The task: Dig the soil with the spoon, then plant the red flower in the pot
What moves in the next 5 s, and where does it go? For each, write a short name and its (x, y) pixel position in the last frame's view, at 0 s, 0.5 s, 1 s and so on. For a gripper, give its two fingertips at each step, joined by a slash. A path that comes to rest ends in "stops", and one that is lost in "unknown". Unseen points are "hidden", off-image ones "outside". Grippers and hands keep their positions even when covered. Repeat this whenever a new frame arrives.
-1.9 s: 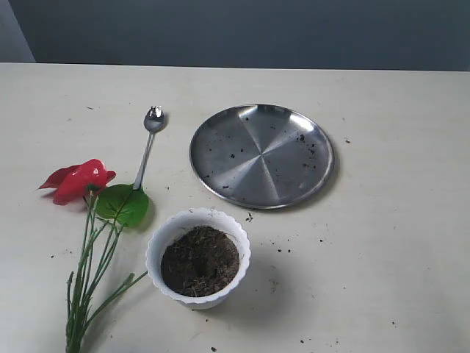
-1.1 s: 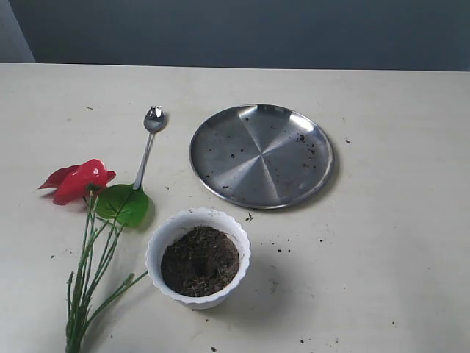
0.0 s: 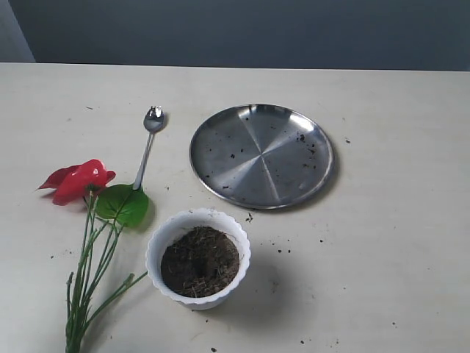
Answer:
robot's right gripper: outside (136, 54)/(136, 54) (213, 17)/(213, 17) (268, 6)/(268, 6) (124, 93)/(124, 93) (176, 105)/(178, 104) (135, 124)/(157, 119) (126, 140)/(147, 134) (125, 169)/(152, 161) (133, 175)/(158, 164) (143, 173)/(155, 168)

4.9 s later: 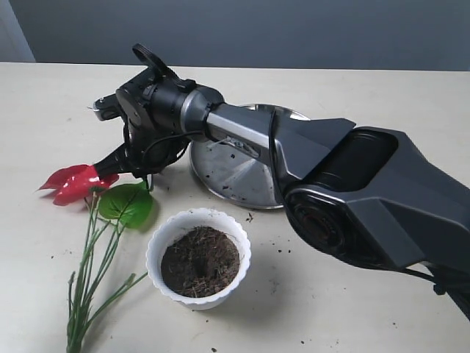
metal spoon: (141, 149) (136, 149) (131, 149) (131, 149) (131, 149) (129, 149) (130, 152) (131, 146) (129, 121) (130, 91) (158, 88)
robot's right gripper: (141, 174)/(157, 167) (148, 170)/(148, 169) (134, 160)/(139, 158) (135, 151)/(154, 143) (129, 155)/(147, 147) (134, 162)/(152, 153) (141, 170)/(144, 169) (148, 164)/(150, 163) (149, 127)/(151, 125) (144, 80)/(146, 78) (169, 96)/(171, 94)

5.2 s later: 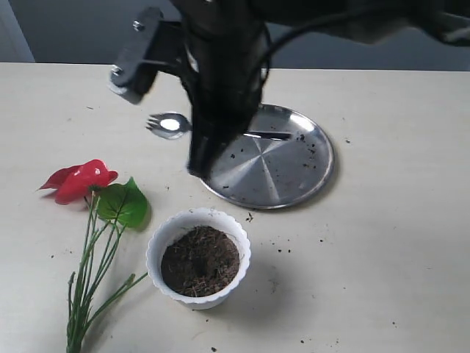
metal spoon: (213, 130) (221, 182) hidden hidden hidden hidden hidden (245, 188) (242, 201) (238, 206) (233, 204)
robot's right gripper: (232, 134)/(233, 131) (269, 161)/(268, 157) (255, 181)/(253, 178) (246, 177)/(243, 175) (247, 212)/(245, 209) (244, 156)/(241, 153) (263, 194)/(261, 192) (258, 149)/(255, 147) (260, 188)/(257, 186) (249, 199)/(246, 197) (238, 199)/(235, 197)

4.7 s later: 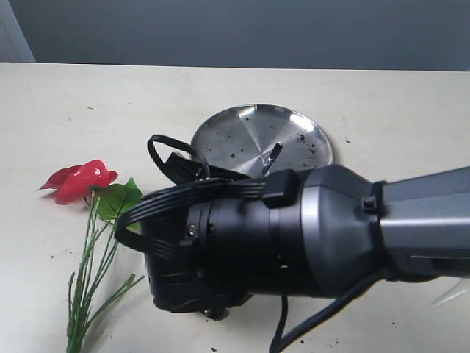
metal spoon: (236, 208) (231, 201) (226, 194) (229, 179) (247, 146) (266, 114) (267, 120) (264, 135) (261, 151) stops
robot's right gripper: (243, 200)/(241, 198) (237, 196)/(234, 194) (230, 181)/(228, 179) (234, 166)/(232, 164) (249, 162)/(247, 159) (271, 125)/(272, 123) (255, 164)/(256, 163) (265, 161)/(273, 156) (250, 123)/(274, 115) (157, 127)/(187, 120) (30, 212)/(88, 192)

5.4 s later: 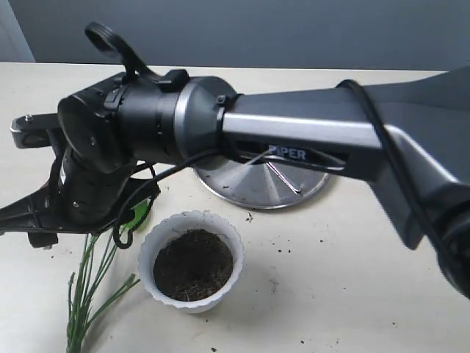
red flower with green stems: (93, 233) (93, 233) (94, 235) (78, 229) (94, 174) (110, 118) (126, 63) (117, 103) (126, 119) (134, 135) (128, 143)
robot's right gripper: (39, 242)/(93, 227) (63, 255)/(112, 241) (80, 258)/(109, 250) (78, 242)/(80, 241) outside (88, 40)/(91, 38) (165, 136)/(166, 134) (158, 164)/(160, 163) (178, 198)/(180, 196) (179, 205)/(181, 204) (175, 215)/(176, 213)

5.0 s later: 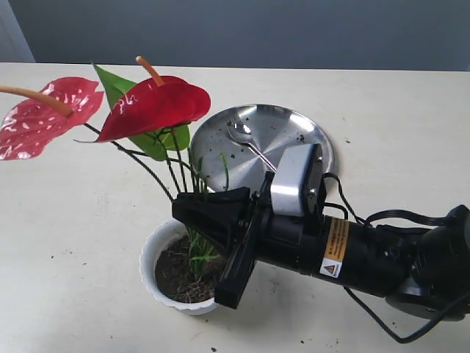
red flower with green stems: (128, 143) (123, 147) (120, 148) (118, 148) (133, 135) (135, 154) (126, 151) (132, 150) (126, 146) (120, 143) (120, 143)
robot's right gripper: (175, 215)/(176, 213) (172, 222)/(173, 221) (171, 226)/(172, 224) (171, 228)/(172, 227) (173, 223)/(175, 222) (177, 224)/(179, 221) (173, 255)/(190, 231) (191, 234)/(211, 209) (197, 215)/(219, 189) (250, 165)/(253, 163) (296, 138)/(296, 138)

